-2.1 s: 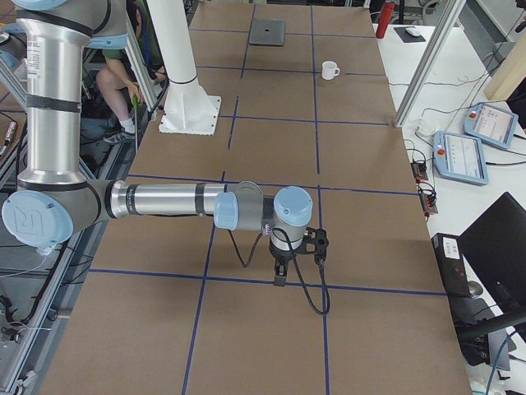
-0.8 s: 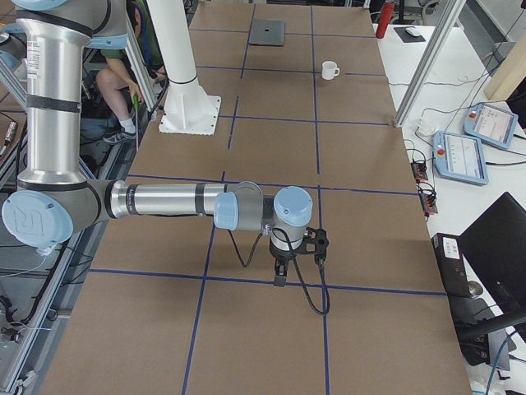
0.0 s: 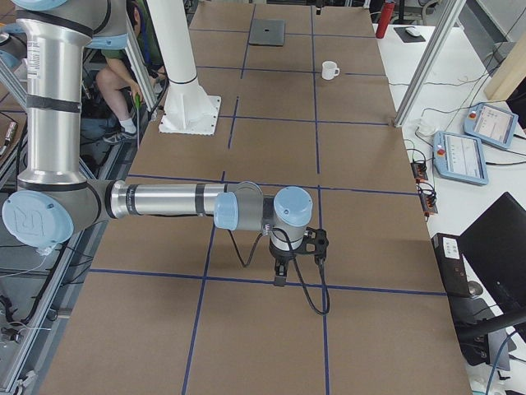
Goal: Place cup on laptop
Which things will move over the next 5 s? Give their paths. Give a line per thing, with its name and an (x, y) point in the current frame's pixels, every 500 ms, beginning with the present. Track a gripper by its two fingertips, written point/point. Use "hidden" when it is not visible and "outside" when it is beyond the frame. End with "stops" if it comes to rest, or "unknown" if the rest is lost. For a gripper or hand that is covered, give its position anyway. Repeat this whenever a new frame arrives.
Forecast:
white mug: (330, 71) (330, 71) (330, 71) (330, 71) (330, 71) (330, 71) (331, 68) (333, 64) (332, 57) (322, 38) (304, 27)
right gripper: (318, 15)/(318, 12) (324, 31)/(324, 28) (333, 48)/(333, 44) (340, 61)/(341, 58) (339, 71)/(340, 68) (337, 76)/(338, 72) (339, 74)/(339, 71) (342, 70)/(342, 68) (341, 63)/(341, 61) (331, 42)/(331, 41) (313, 31)/(313, 29)

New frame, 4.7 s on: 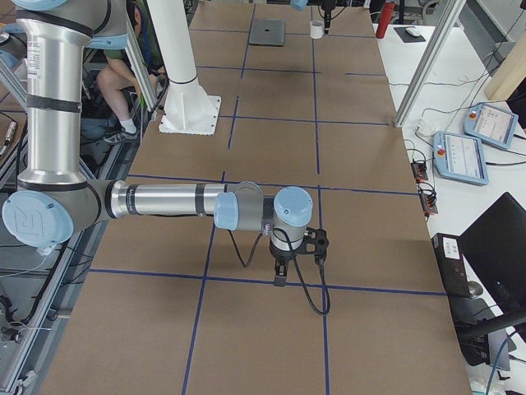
white mug: (317, 30) (294, 25) (272, 21) (268, 23) stops
right gripper: (326, 34)/(326, 32) (303, 29)/(303, 27) (280, 24)/(280, 22) (276, 25)/(276, 24) (276, 26)/(276, 24) (276, 27)/(276, 25) outside outside outside outside outside

